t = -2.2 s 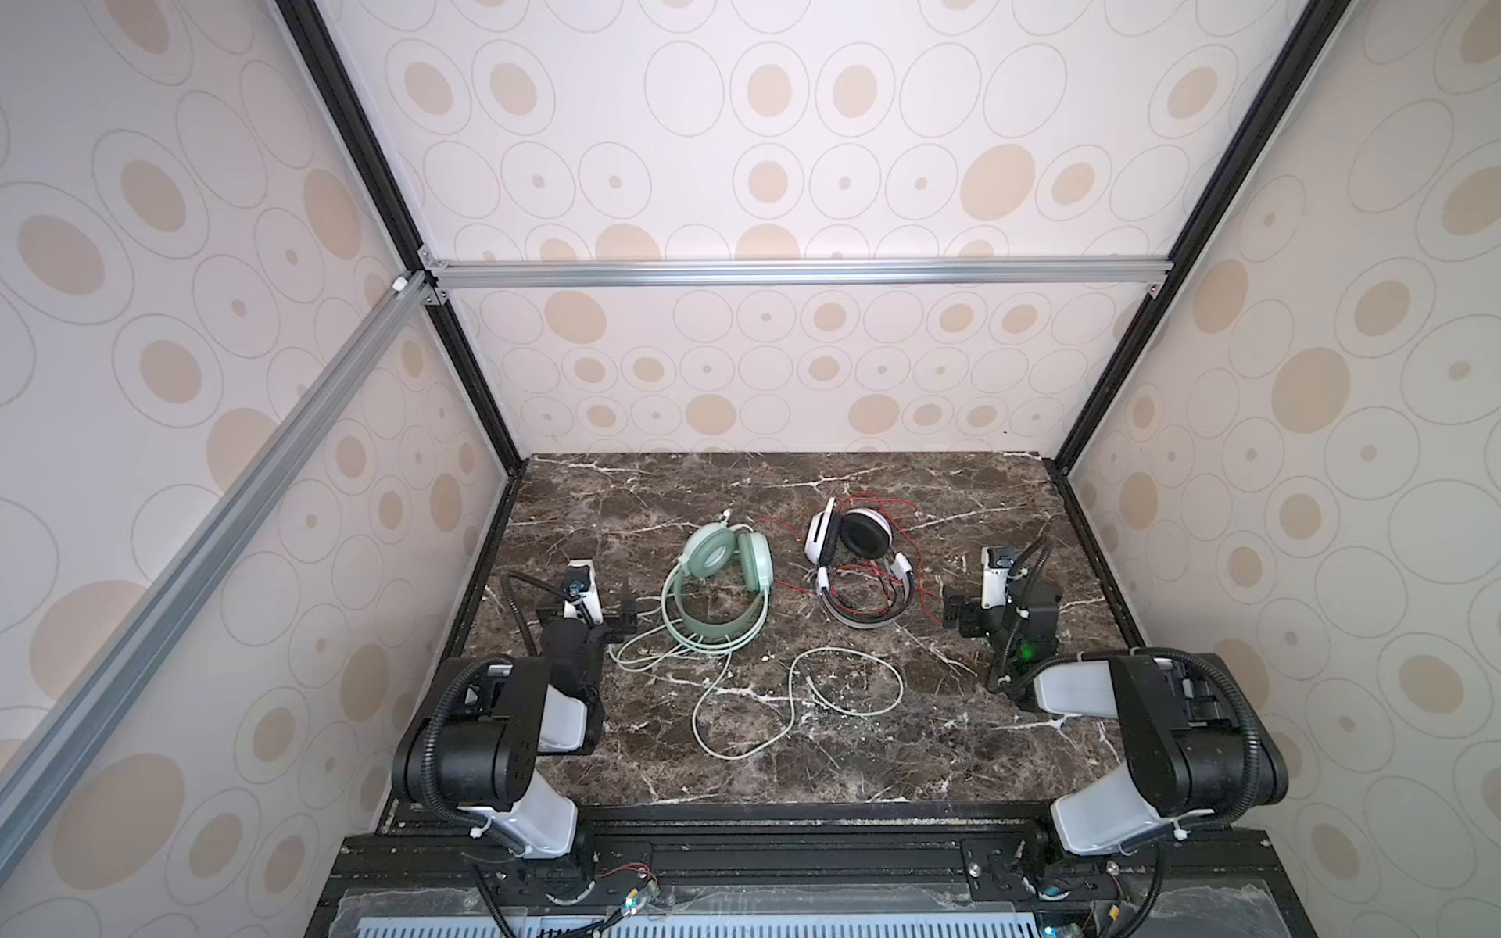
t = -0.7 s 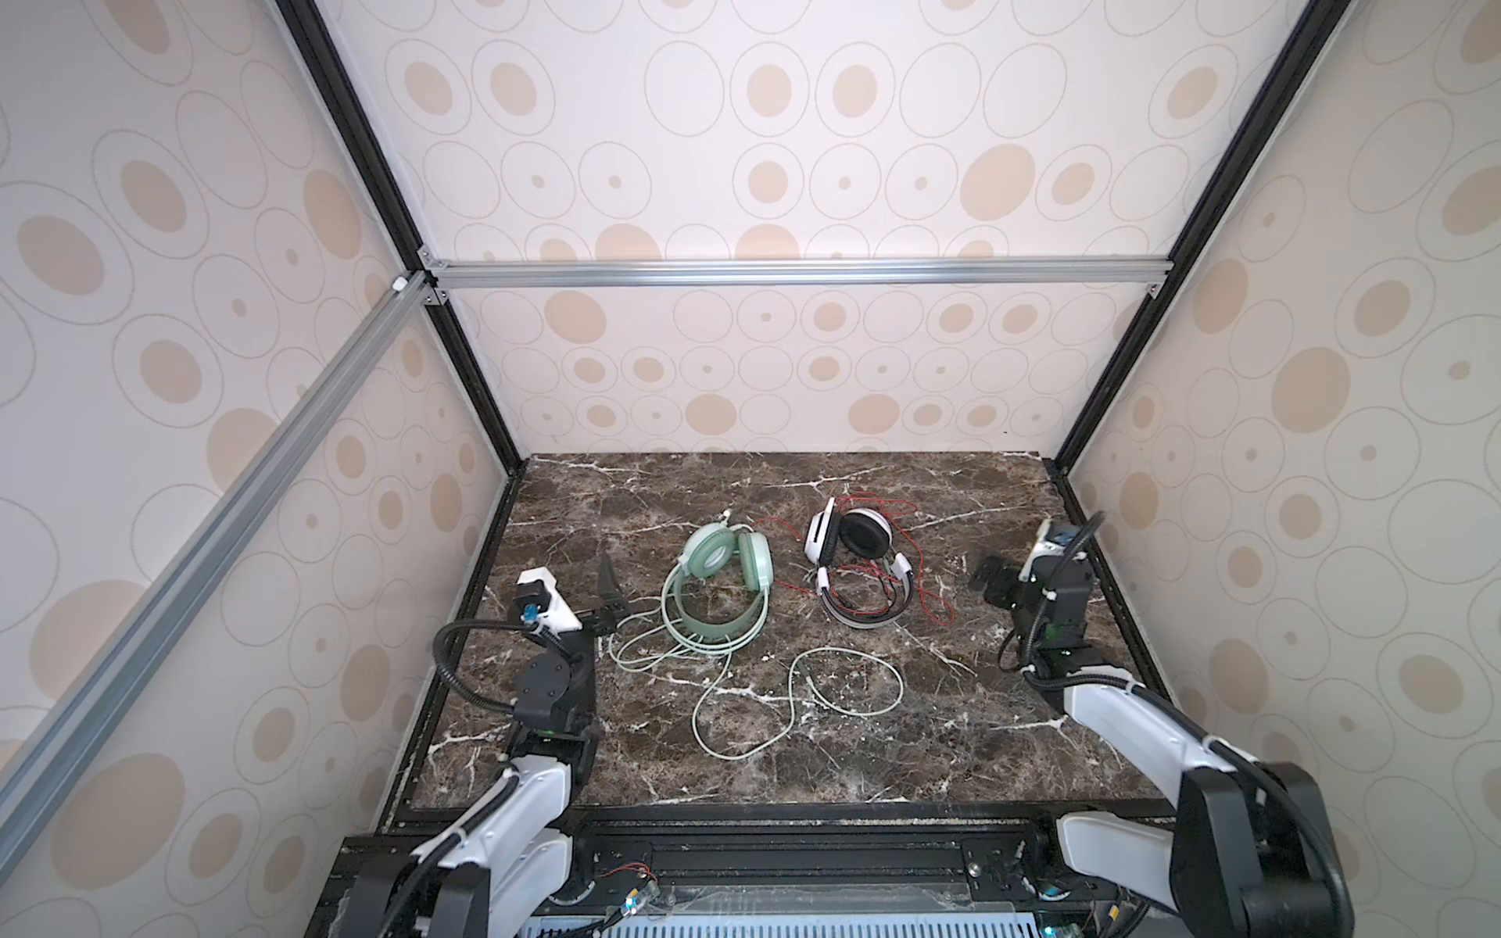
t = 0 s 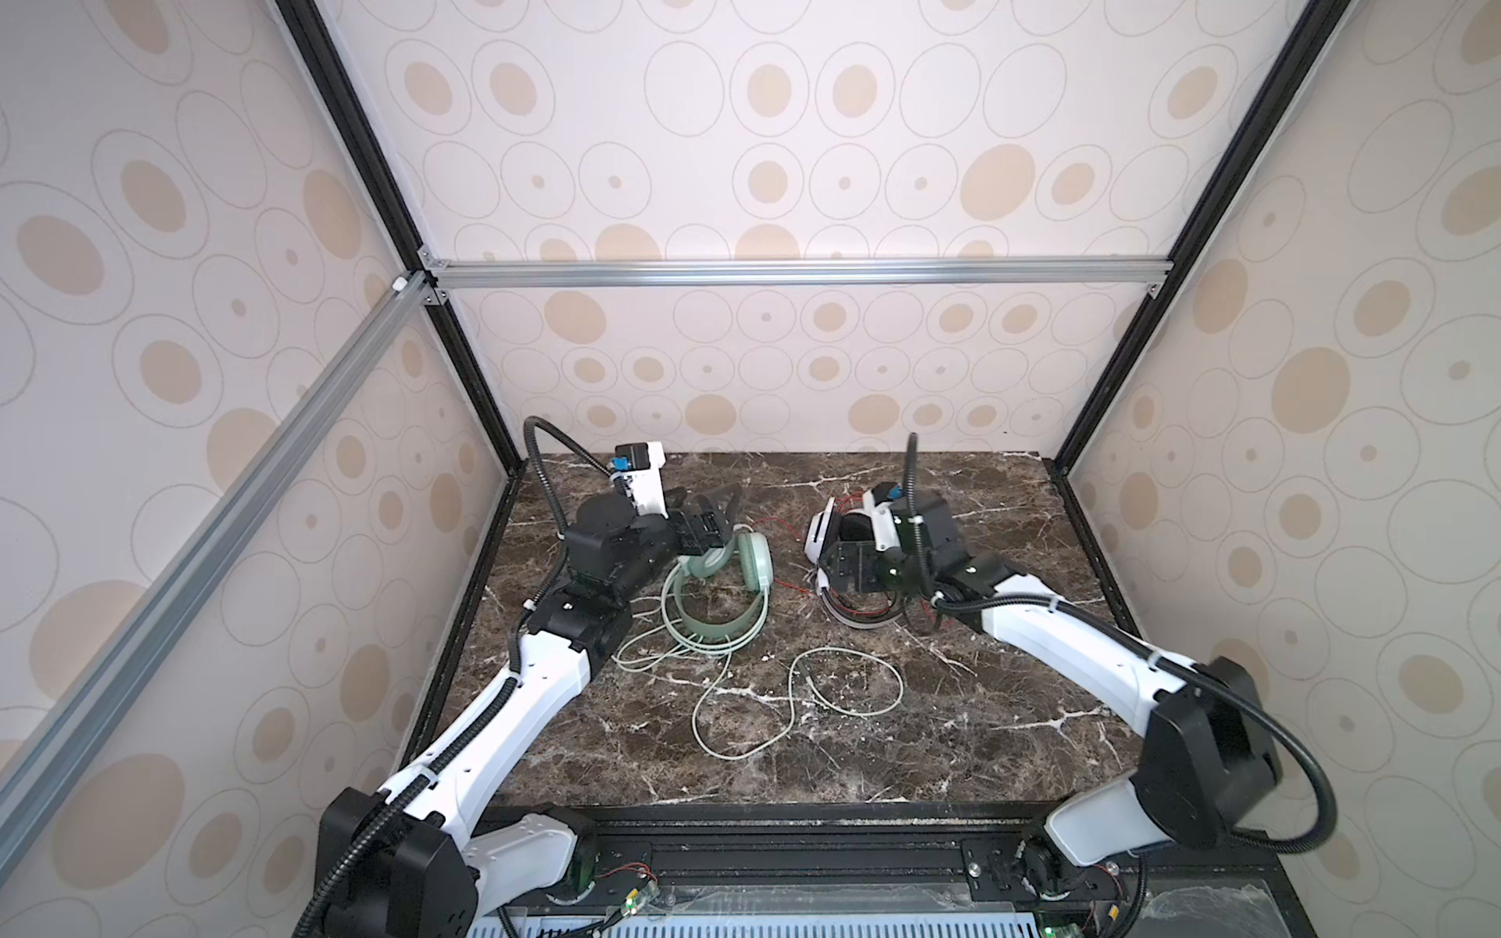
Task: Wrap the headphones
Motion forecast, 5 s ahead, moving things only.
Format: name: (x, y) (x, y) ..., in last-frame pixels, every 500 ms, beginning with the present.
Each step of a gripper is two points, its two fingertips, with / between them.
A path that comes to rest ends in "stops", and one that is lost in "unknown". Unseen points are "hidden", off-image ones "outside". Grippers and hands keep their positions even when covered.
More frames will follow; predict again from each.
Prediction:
mint green headphones with cable: (718, 589) (718, 589) (722, 591) (746, 586) (778, 583) (809, 585) (806, 580) (794, 570) (791, 562) stops
robot's left gripper: (688, 491)/(735, 486) (690, 521)/(717, 508) (660, 508)/(687, 493) (645, 519)/(670, 496) (705, 570)/(755, 567) (739, 615)/(786, 608) (723, 618)/(769, 605) (727, 646)/(775, 622) (728, 649)/(768, 613) stops
robot's right gripper: (823, 560)/(872, 557) (726, 556)/(770, 541) (738, 563)/(771, 553) (771, 563)/(787, 558) (840, 563)/(857, 561) (866, 571)/(885, 570) (856, 563)/(875, 562) (838, 544)/(858, 544) stops

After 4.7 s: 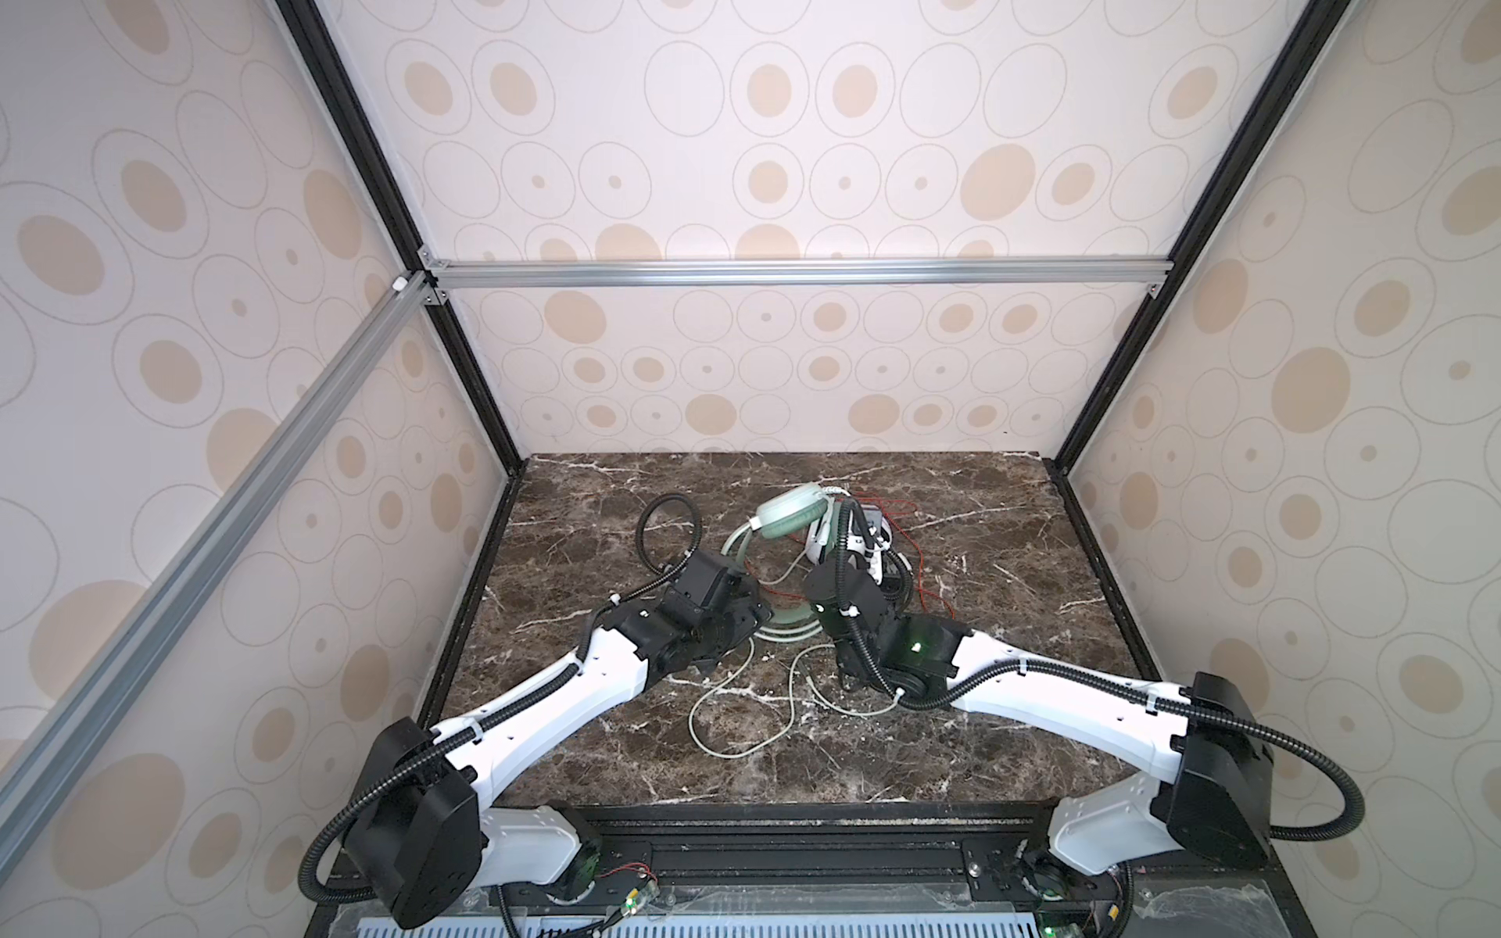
mint green headphones with cable: (790, 558) (783, 558) (773, 556) (748, 552) (728, 545) (725, 541) (724, 539) (722, 539) (720, 539) (718, 535) (718, 523)
robot's left gripper: (727, 643)/(764, 604) (742, 629)/(760, 610) (738, 616)/(740, 615) (688, 604)/(689, 603) (669, 593)/(670, 591) (665, 588)/(666, 586) (665, 584)/(667, 583) (665, 584)/(667, 583) (662, 584)/(663, 583) (657, 580)/(658, 579) (655, 572)/(657, 571)
robot's right gripper: (839, 544)/(859, 545) (837, 548)/(857, 549) (830, 548)/(875, 550) (854, 580)/(901, 574) (800, 458)/(854, 457) (777, 455)/(833, 450) (784, 454)/(838, 444) (779, 464)/(833, 450) (762, 476)/(821, 458) (827, 476)/(876, 491) (829, 472)/(875, 484)

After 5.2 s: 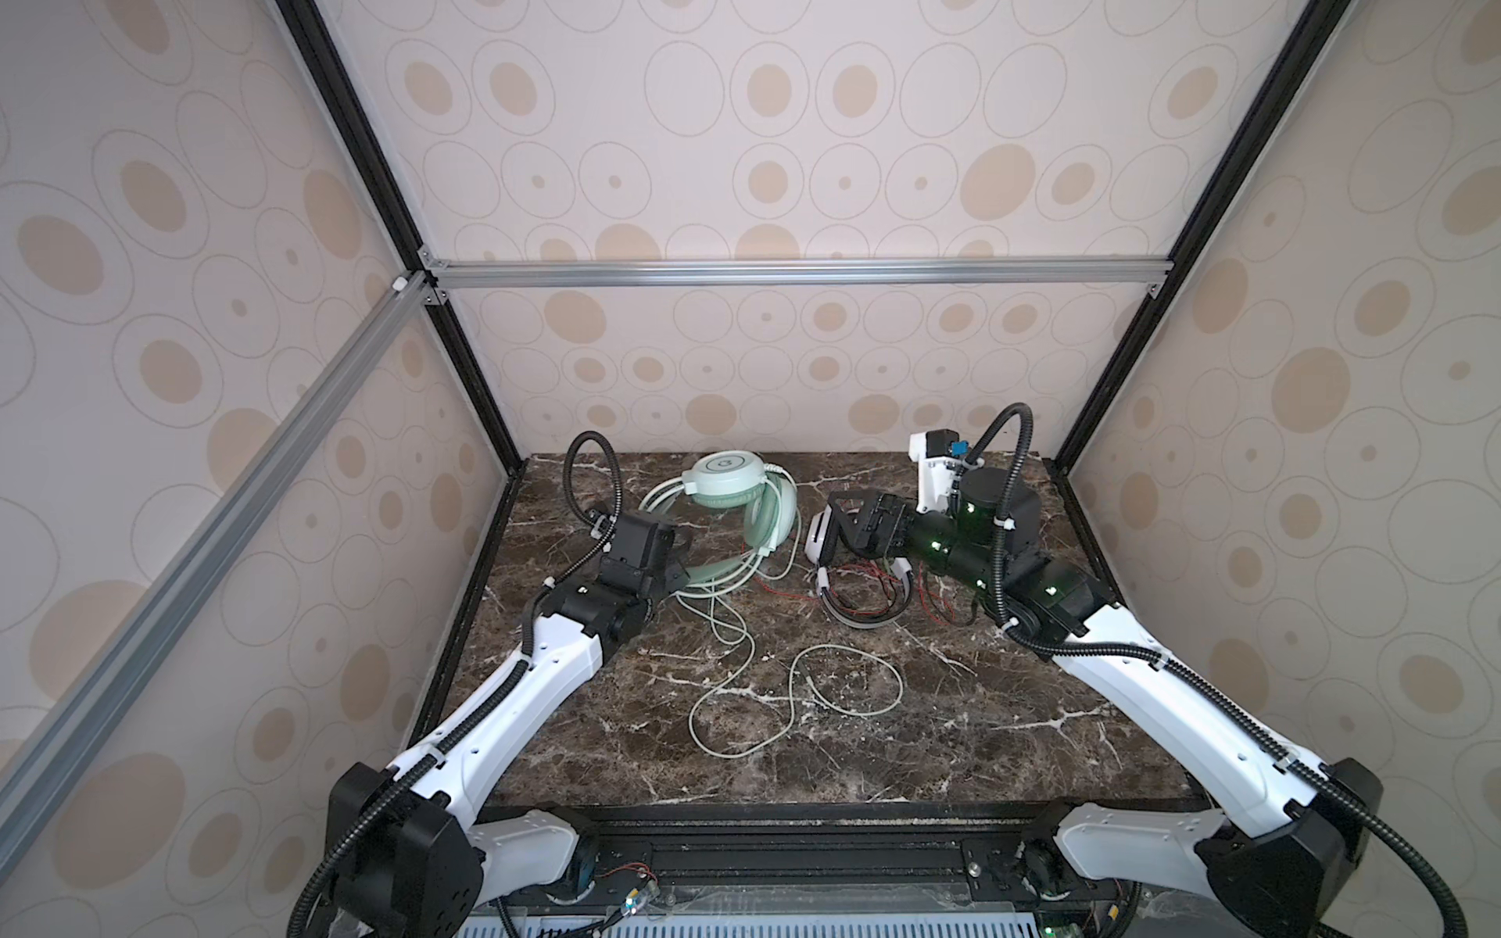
mint green headphones with cable: (718, 518) (725, 523) (729, 507) (703, 464) (678, 436) (645, 430) (615, 470) (652, 507) (712, 515) (722, 532) (728, 544)
robot's left gripper: (656, 565)/(657, 564) (651, 558)/(653, 557) (647, 536)/(649, 535) (649, 516)/(651, 514) (651, 484)/(652, 482) (618, 480)/(618, 479) (561, 520)/(562, 519) (596, 565)/(598, 564) (640, 532)/(642, 531) (643, 539)/(645, 539) (660, 551)/(662, 551)
robot's right gripper: (832, 495)/(874, 501) (837, 519)/(879, 519) (827, 560)/(873, 560) (786, 575)/(813, 570) (739, 556)/(762, 546) (770, 585)/(771, 584) (860, 613)/(861, 613) (933, 611)/(934, 610) (886, 569)/(887, 568) (815, 534)/(816, 533) (776, 453)/(777, 452)

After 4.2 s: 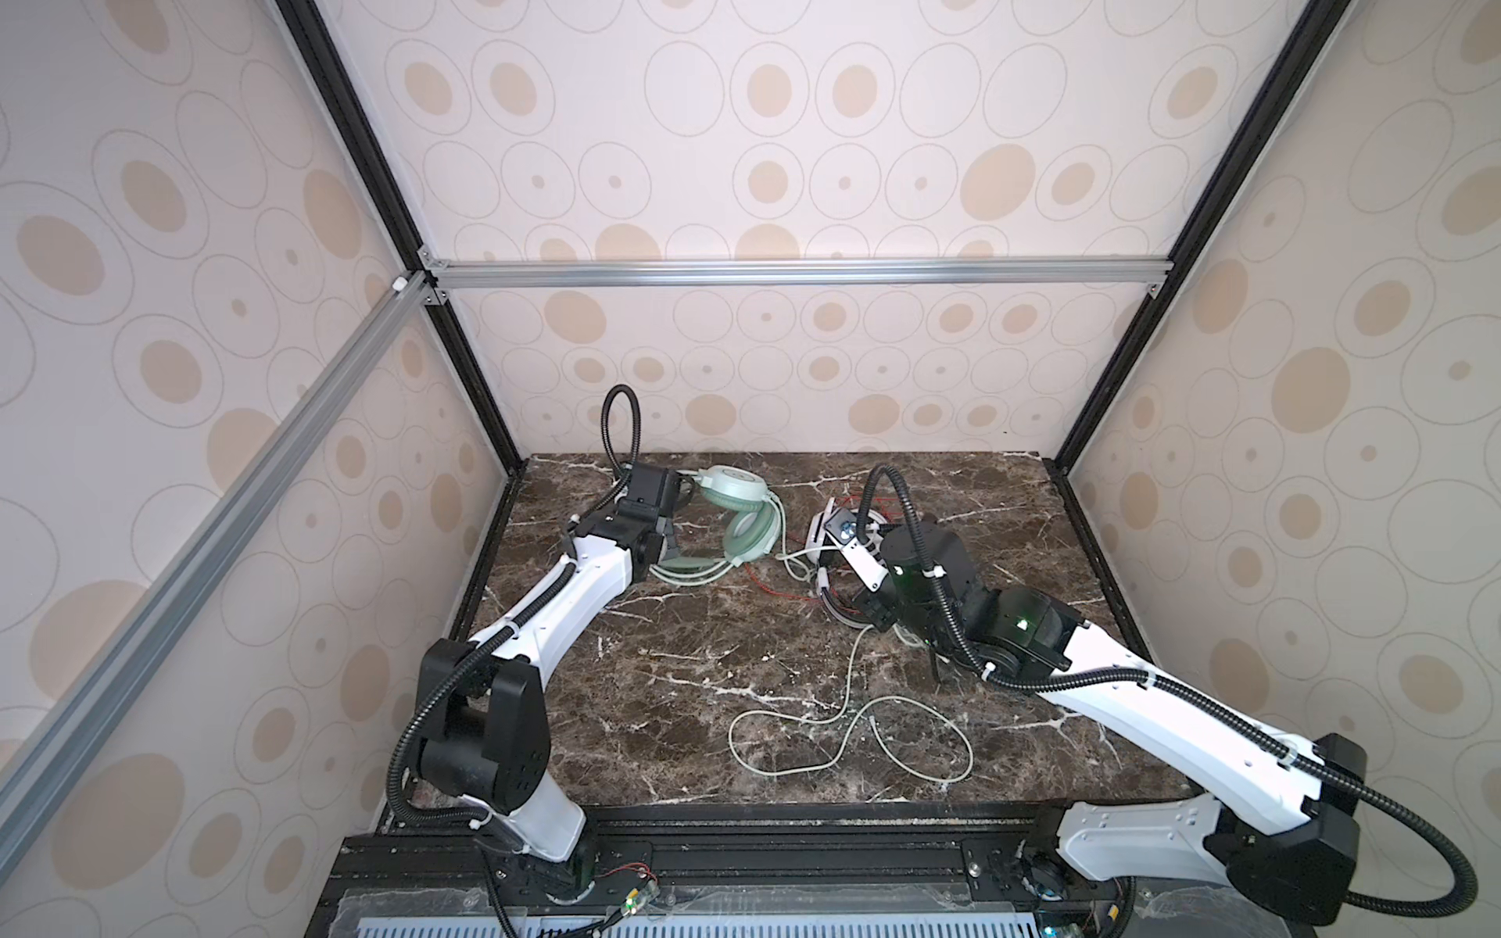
mint green headphones with cable: (718, 525) (724, 537) (731, 549) (737, 559) (739, 560) (734, 562) (732, 563) (732, 563) (734, 563) (746, 566) (775, 586)
robot's left gripper: (639, 538)/(640, 537) (650, 541)/(652, 541) (662, 557)/(664, 557) (666, 556)/(668, 556) (666, 559)/(668, 559) (666, 559)/(668, 559) (665, 560)/(667, 560) (662, 560)/(663, 560) (662, 560)/(664, 560) (663, 569)/(665, 569) (705, 577)/(707, 577)
robot's right gripper: (859, 554)/(860, 553) (789, 506)/(790, 505) (781, 459)/(782, 458) (745, 515)/(746, 513) (728, 496)/(728, 495) (700, 516)/(701, 515) (679, 552)/(680, 550) (674, 552)/(675, 551) (674, 553)/(674, 552) (773, 462)/(774, 461) (793, 432)/(794, 431)

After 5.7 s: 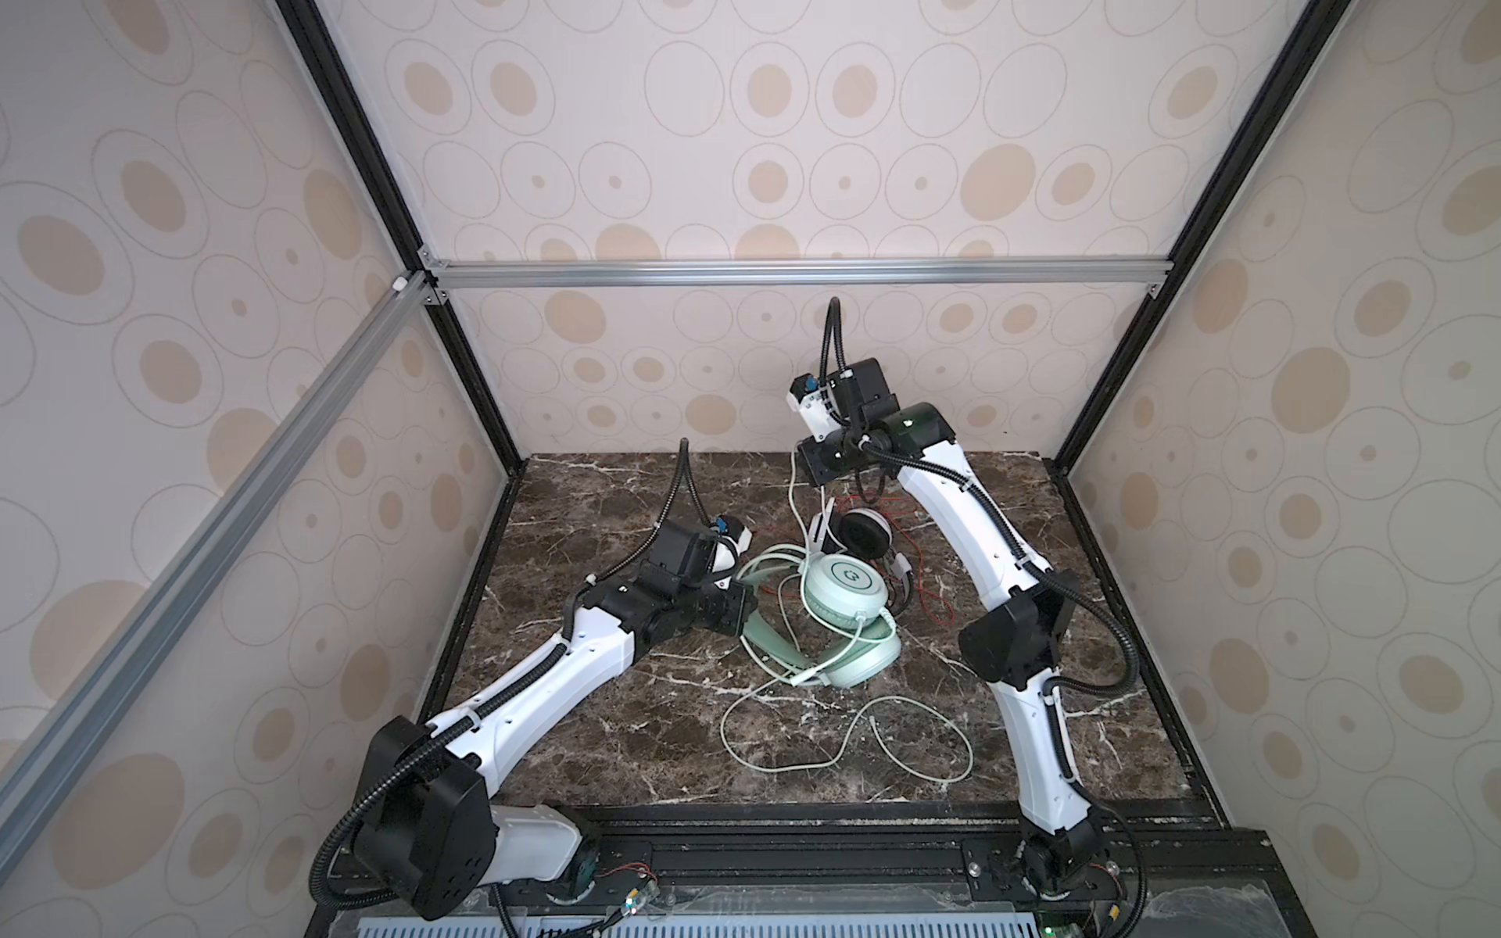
mint green headphones with cable: (821, 617) (793, 563) (714, 502) (722, 485) (716, 485) (715, 485) (717, 488) (718, 488) (715, 490) (718, 504) (740, 532)
robot's left gripper: (756, 604)/(757, 604) (732, 553)/(733, 553) (663, 523)/(665, 523) (672, 506)/(673, 505) (663, 504)/(664, 504) (662, 503)/(663, 503) (666, 505)/(667, 505) (666, 506)/(667, 506) (662, 511)/(664, 510) (651, 516)/(652, 515) (652, 547)/(654, 547)
robot's right gripper: (798, 460)/(799, 460) (801, 566)/(827, 558) (804, 600)/(826, 590) (753, 609)/(773, 600) (722, 606)/(736, 594) (711, 655)/(728, 637) (674, 643)/(700, 620) (663, 644)/(679, 628) (711, 678)/(711, 678) (804, 660)/(805, 660) (819, 663)/(819, 662)

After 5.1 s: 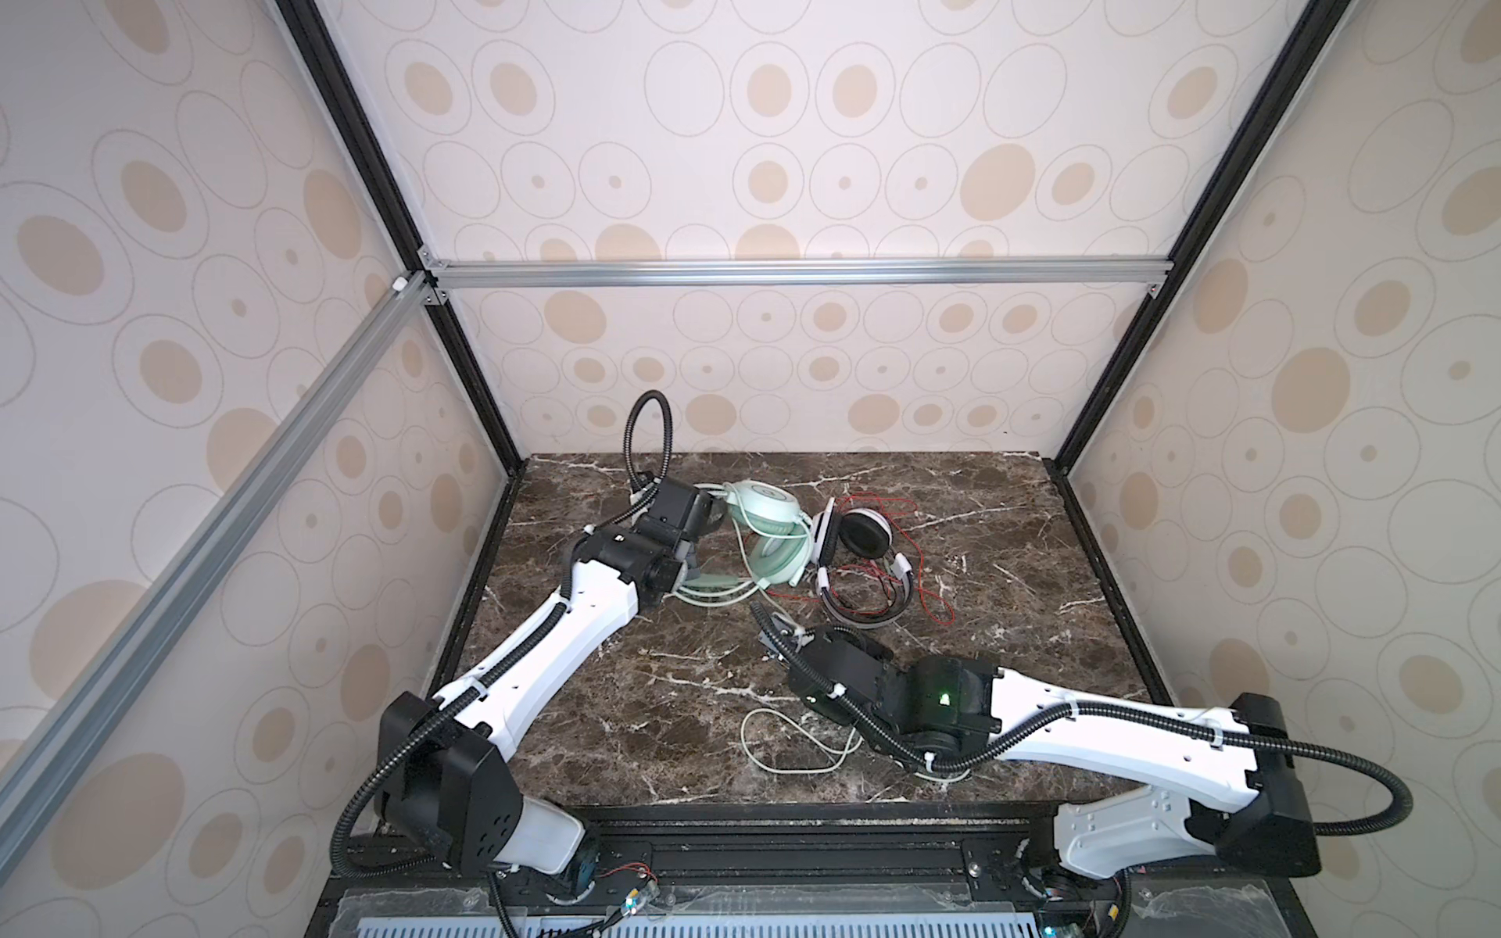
mint green headphones with cable: (746, 539) (750, 550) (746, 556) (747, 564) (754, 553) (762, 530) (762, 530) (761, 537) (758, 564) (760, 582) (760, 584)
robot's left gripper: (654, 553)/(656, 553) (658, 561)/(660, 561) (653, 567)/(655, 567) (653, 570)/(654, 570) (665, 553)/(667, 553) (667, 539)/(669, 539) (667, 540)/(669, 539) (663, 539)/(666, 539) (671, 566)/(673, 565) (677, 588)/(678, 587) (675, 587)/(677, 587)
robot's right gripper: (819, 644)/(819, 644) (782, 570)/(784, 567) (809, 513)/(818, 507) (869, 520)/(907, 497) (798, 682)/(826, 648) (780, 640)/(808, 602) (769, 618)/(781, 598) (826, 609)/(826, 609) (846, 547)/(846, 547) (812, 525)/(812, 525) (785, 603)/(785, 603)

